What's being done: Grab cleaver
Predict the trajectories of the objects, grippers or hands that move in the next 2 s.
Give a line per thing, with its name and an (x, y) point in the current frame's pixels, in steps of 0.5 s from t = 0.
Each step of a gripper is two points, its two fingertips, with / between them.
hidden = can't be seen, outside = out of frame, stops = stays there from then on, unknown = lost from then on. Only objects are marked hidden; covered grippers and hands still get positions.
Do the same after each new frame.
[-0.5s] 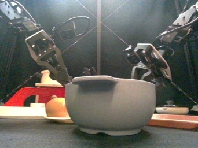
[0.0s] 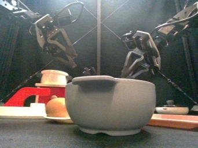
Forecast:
left gripper: (76, 57)/(75, 66) (79, 50)/(75, 59) (85, 55)/(79, 61) (89, 75)/(83, 77) (92, 79)/(85, 81)
right gripper: (122, 80)/(123, 81) (117, 72)/(120, 74) (118, 79)/(119, 80) (115, 82)/(116, 83) (115, 82)/(116, 83)

